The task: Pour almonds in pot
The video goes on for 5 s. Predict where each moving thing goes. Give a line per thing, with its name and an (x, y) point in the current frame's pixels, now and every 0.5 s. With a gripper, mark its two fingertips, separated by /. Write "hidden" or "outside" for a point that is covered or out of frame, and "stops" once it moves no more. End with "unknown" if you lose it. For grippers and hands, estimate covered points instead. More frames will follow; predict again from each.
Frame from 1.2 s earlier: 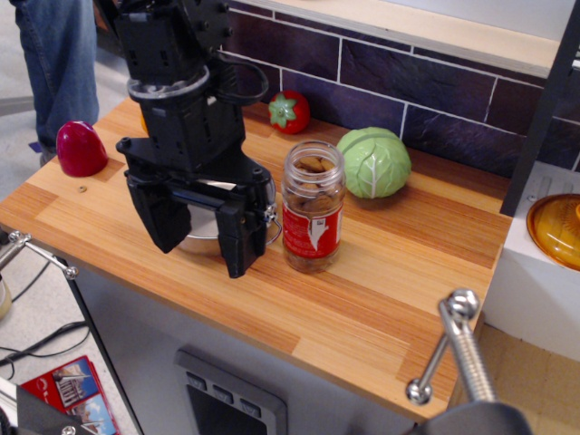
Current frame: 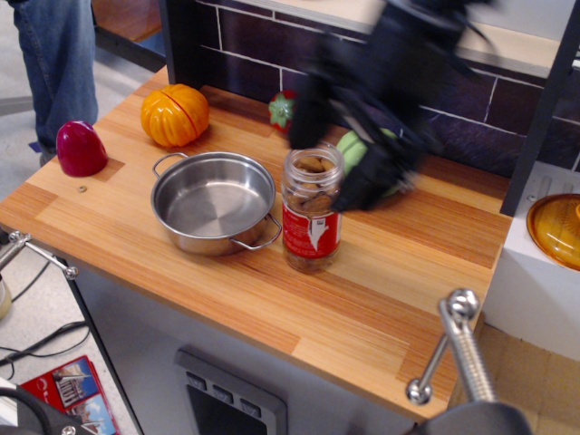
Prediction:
clear almond jar with red label: (313, 208) (313, 208) (313, 208) (304, 209) (286, 213) (289, 214) (285, 184) (286, 151) (302, 133) (294, 104) (286, 104)
black robot gripper: (300, 143)/(345, 207) (365, 157)/(372, 221) (352, 162)/(348, 213) (313, 168)/(305, 217) (285, 187)/(273, 237) (279, 190)/(274, 234) (279, 163)/(271, 198) (285, 136)/(273, 163) (296, 124)/(287, 149) (287, 101)/(281, 124) (286, 107)/(284, 133)

